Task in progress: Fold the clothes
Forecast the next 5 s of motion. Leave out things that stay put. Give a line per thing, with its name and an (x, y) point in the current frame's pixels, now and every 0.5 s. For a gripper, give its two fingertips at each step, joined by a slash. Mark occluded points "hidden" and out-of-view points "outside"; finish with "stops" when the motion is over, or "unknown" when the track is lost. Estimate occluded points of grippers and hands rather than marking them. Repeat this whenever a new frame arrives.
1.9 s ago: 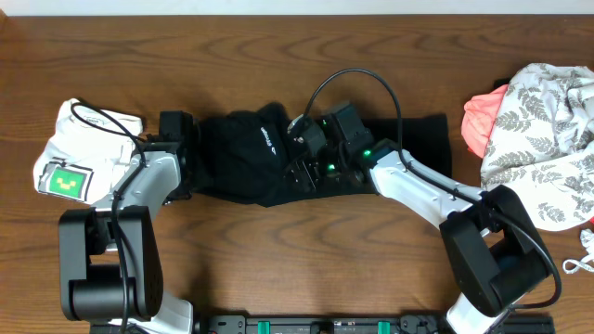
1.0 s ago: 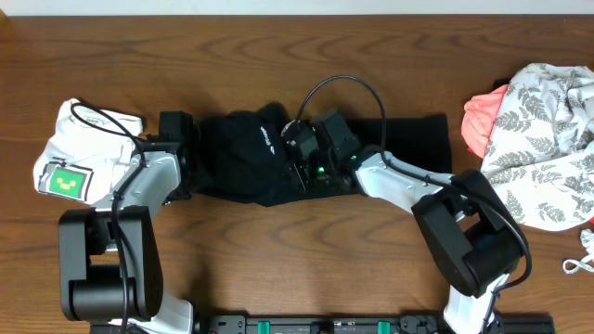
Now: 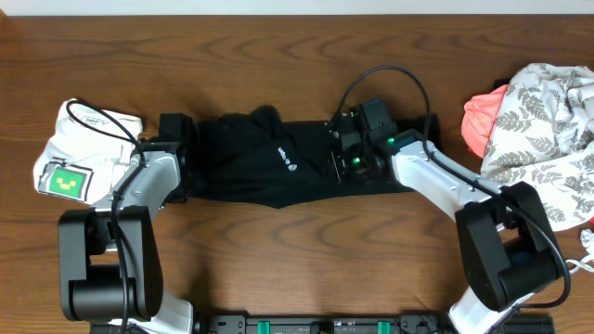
robot's left gripper: (165, 187)/(192, 175) (163, 189)/(191, 176) (163, 189)/(191, 177) (161, 193)/(189, 181) (150, 144)/(185, 126) (170, 135)/(202, 121) (172, 134)/(204, 120) (172, 136)/(204, 122) stops
robot's right gripper: (322, 170)/(331, 168) (315, 149)/(315, 149) (283, 172)/(283, 172) (290, 180)/(294, 178) (267, 129)/(281, 119) (252, 133)/(266, 122) (252, 144)/(266, 133) (254, 147)/(266, 137) (261, 140)/(263, 139) (273, 132)/(277, 130) (270, 134)/(275, 131)

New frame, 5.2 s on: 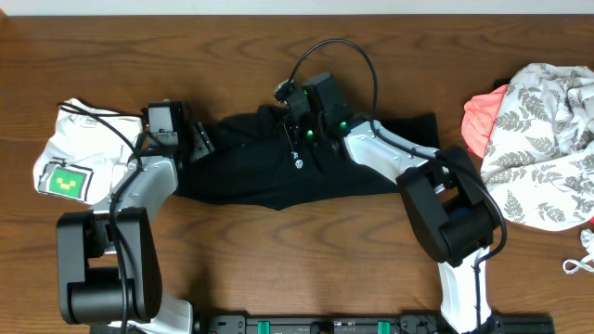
robot's left gripper: (174, 138)/(204, 125) (174, 139)/(204, 126) (174, 140)/(204, 127) (174, 140)/(204, 128) (174, 140)/(204, 128) (174, 140)/(204, 128) (174, 140)/(204, 128) (174, 141)/(204, 128) (174, 142)/(204, 130) (171, 121)/(200, 108) (240, 95)/(256, 95)
robot's right gripper: (273, 130)/(273, 130) (282, 133)/(283, 133) (280, 128)/(283, 128) (278, 121)/(286, 121) (273, 125)/(282, 120) (271, 121)/(271, 121) (273, 125)/(273, 125) (299, 126)/(299, 126) (321, 144)/(321, 144) (316, 143)/(333, 142) (352, 129)/(352, 129)

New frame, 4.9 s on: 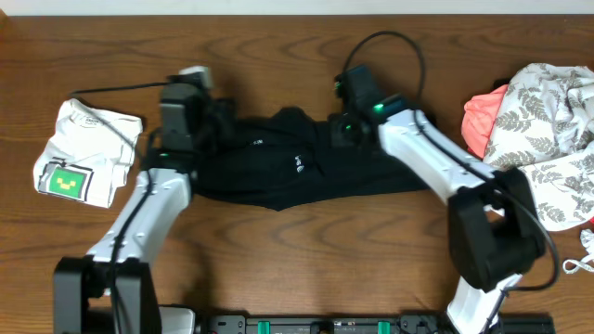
black shirt with white logo: (303, 158) (301, 157) (281, 156) stops
robot's left gripper: (221, 91)/(237, 89) (238, 123)/(255, 122) (212, 125)/(226, 122) (207, 108)/(226, 105) (248, 124)/(267, 129) (245, 132)/(265, 138) (234, 113)/(259, 118) (195, 121)/(225, 120) (179, 124)/(208, 120) stops
robot's right gripper: (340, 135)/(340, 135) (373, 133)/(373, 133) (378, 130)/(378, 130) (379, 128)/(379, 129) (377, 132)/(377, 132) (375, 131)/(376, 131) (329, 97)/(338, 96) (283, 105)/(296, 107) (267, 108)/(280, 112) (264, 120)/(265, 120) (244, 90)/(246, 90)

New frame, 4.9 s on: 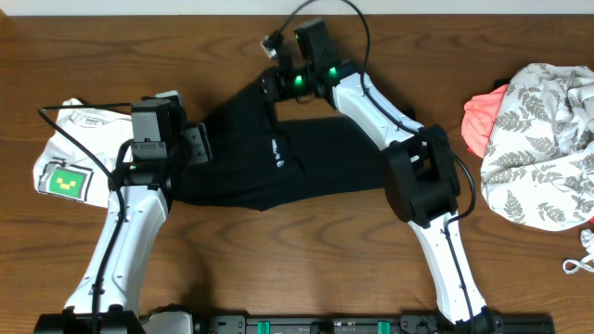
black shirt with white logo: (279, 153) (280, 154) (282, 159) (283, 161) (284, 160) (284, 160) (285, 160) (292, 157) (299, 153) stops
robot's left gripper: (179, 124)/(208, 120) (178, 124)/(208, 119) (154, 125)/(183, 116) (154, 124)/(183, 115) (154, 124)/(183, 115) (154, 124)/(183, 115) (154, 124)/(183, 115) (154, 124)/(183, 115) (154, 125)/(183, 115) (154, 125)/(183, 116) (155, 131)/(185, 122)
robot's right gripper: (247, 94)/(248, 94) (241, 101)/(241, 101) (249, 138)/(249, 138) (270, 169)/(275, 170) (286, 170)/(294, 170) (266, 116)/(269, 115) (267, 162)/(267, 162) (268, 163)/(269, 163) (308, 113)/(316, 114) (421, 109)/(438, 113) (442, 140)/(463, 149)

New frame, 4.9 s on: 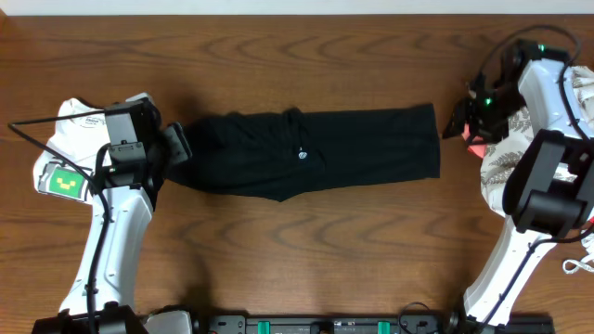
black shirt with white logo: (303, 151) (303, 151) (303, 151) (303, 151) (325, 149) (341, 148) (341, 149) (318, 151) (313, 151) stops
robot's left gripper: (155, 128)/(184, 120) (156, 134)/(185, 126) (157, 135)/(186, 127) (157, 138)/(186, 130) stops
robot's right gripper: (446, 135)/(466, 143) (426, 139)/(445, 148) (418, 139)/(434, 149) (428, 144)/(428, 145) (436, 141)/(436, 141) (476, 125)/(476, 125) (452, 128)/(452, 128) (385, 130)/(385, 130) (354, 137)/(360, 137) (356, 134)/(365, 134) (379, 144)/(389, 144)

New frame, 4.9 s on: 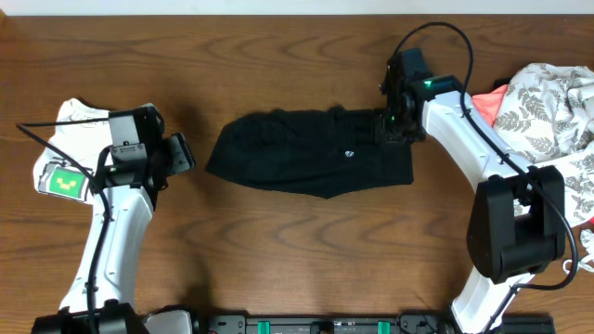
robot's left gripper: (158, 142)/(187, 134) (159, 143)/(188, 134) (159, 143)/(188, 134) (159, 142)/(188, 134) (159, 143)/(188, 134) (159, 143)/(188, 135) (159, 144)/(188, 135) (182, 130)/(217, 125) (218, 127)/(246, 126) (220, 116)/(246, 115) (215, 117)/(242, 109)
robot's right gripper: (379, 137)/(388, 138) (335, 175)/(344, 173) (344, 152)/(358, 150) (379, 136)/(379, 136) (372, 133)/(372, 133) (354, 113)/(357, 113) (342, 116)/(353, 116) (365, 101)/(388, 102) (390, 131)/(416, 133) stops

